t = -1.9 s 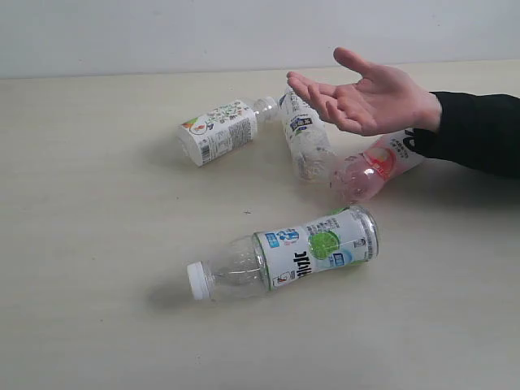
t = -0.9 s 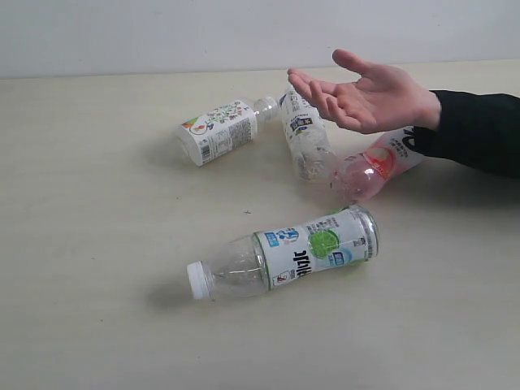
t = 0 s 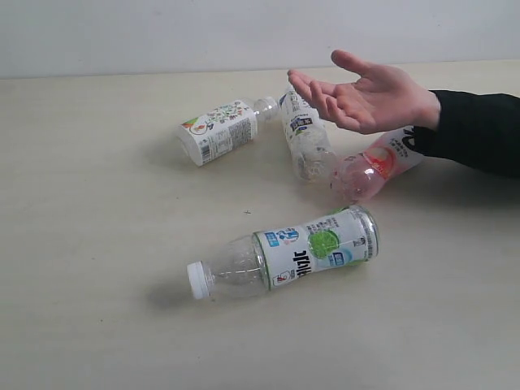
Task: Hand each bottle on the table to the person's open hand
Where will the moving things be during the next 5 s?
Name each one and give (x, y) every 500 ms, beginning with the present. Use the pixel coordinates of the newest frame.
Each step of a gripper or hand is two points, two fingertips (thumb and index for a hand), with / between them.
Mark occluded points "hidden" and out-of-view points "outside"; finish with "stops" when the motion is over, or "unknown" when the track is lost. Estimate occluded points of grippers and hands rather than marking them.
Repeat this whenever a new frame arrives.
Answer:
robot's left gripper: outside outside outside outside (149, 152)/(150, 153) (237, 150)/(257, 193) (247, 157)/(273, 207) (242, 175)/(268, 233) (254, 195)/(278, 252) (253, 200)/(276, 256) (256, 197)/(280, 253)

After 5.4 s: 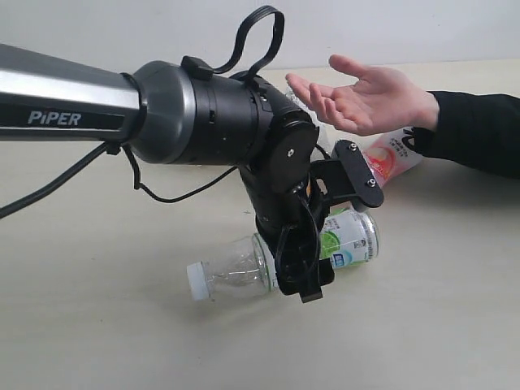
clear bottle with lime label: (286, 255) (285, 257) (272, 237) (290, 171) (364, 103) (370, 100) (370, 106) (370, 112) (378, 96) (389, 75) hidden
person's hand: (331, 59)/(288, 76) (331, 59)/(287, 76) (330, 60)/(287, 77) (332, 63)/(290, 82) (340, 67)/(295, 91) (355, 69)/(296, 97) (360, 68)/(300, 102) (366, 67)/(305, 107) (374, 43)/(314, 85) (384, 15)/(326, 54) outside
robot's left gripper: (256, 200)/(280, 256) (254, 214)/(270, 253) (239, 203)/(253, 244) (221, 124)/(217, 173) (311, 2)/(285, 56) (316, 43)/(280, 76) (312, 52)/(277, 84) (320, 42)/(271, 89) outside/(270, 54) outside/(218, 55) (198, 61)/(222, 117)

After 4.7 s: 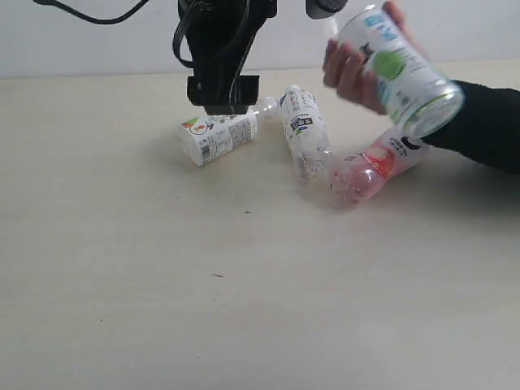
person's hand: (388, 4)/(331, 42) outside outside outside outside (439, 0)/(390, 0) (376, 15)/(315, 39) (359, 21)/(297, 50) (360, 19)/(300, 43) stops
robot's left gripper: (191, 14)/(199, 93) (207, 88)/(207, 89) (217, 80)/(217, 81) (157, 94)/(158, 94) (14, 142)/(14, 142) outside outside (111, 45)/(111, 45) (134, 70)/(134, 71) (147, 71)/(186, 109) (169, 75)/(205, 116)

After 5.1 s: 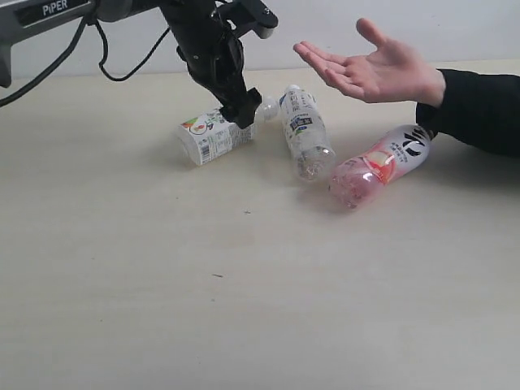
bottle with white fruit-print label: (223, 131) (223, 131) (222, 131) (221, 131) (217, 130) (214, 129) (210, 81) (268, 59) (360, 74) (379, 75) (393, 76)
person's hand: (361, 21)/(302, 42) (361, 22)/(303, 42) (361, 22)/(303, 42) (361, 23)/(304, 41) (361, 22)/(304, 41) (361, 22)/(305, 40) (361, 22)/(305, 42) (363, 24)/(307, 45) (374, 28)/(315, 52) (394, 34)/(327, 61) (403, 35)/(331, 65)
robot's left gripper: (171, 75)/(207, 116) (160, 93)/(194, 134) (160, 106)/(192, 146) (159, 109)/(188, 151) (158, 110)/(187, 152) (153, 118)/(171, 147) (129, 54)/(163, 81) (229, 48)/(276, 65) (306, 61)/(357, 39) (307, 60)/(354, 34) (302, 58)/(363, 28)

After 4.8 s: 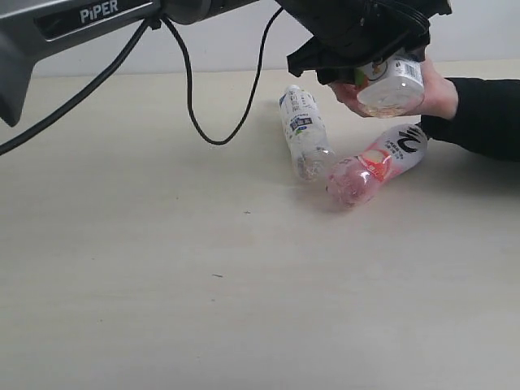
bottle with white fruit-print label: (387, 76) (399, 71) (400, 46) hidden hidden hidden hidden hidden hidden hidden hidden
person's hand: (404, 37)/(331, 65) (401, 27)/(333, 57) (394, 0)/(341, 24) outside outside outside outside outside (496, 0)/(463, 0) (396, 5)/(337, 41) (367, 14)/(300, 56)
robot's left gripper: (305, 58)/(358, 32) (300, 41)/(364, 11) outside (273, 36)/(275, 36) (227, 117)/(229, 118) (7, 154)/(8, 156) outside outside outside outside outside

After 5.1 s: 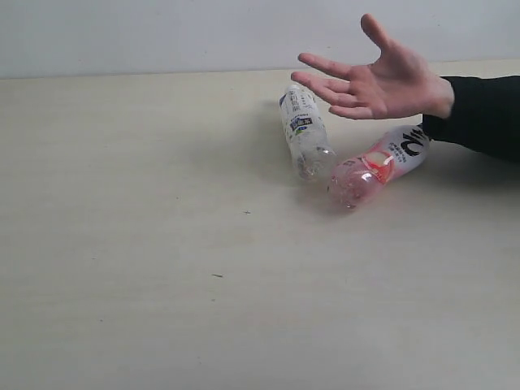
person's hand: (366, 16)/(299, 57) (351, 28)/(297, 50) (351, 24)/(297, 44) (358, 12)/(313, 20) (360, 12)/(310, 31) (358, 13)/(311, 27) (362, 8)/(312, 24) (364, 6)/(314, 21) (362, 9)/(314, 20) (362, 10)/(317, 22) (362, 11)/(318, 23)
robot's left gripper: outside outside outside (136, 16)/(137, 16) (150, 92)/(197, 96) (167, 96)/(222, 89) (202, 92)/(252, 110) (295, 113)/(337, 147) (314, 124)/(351, 157) (318, 137)/(356, 167) (319, 145)/(353, 170)

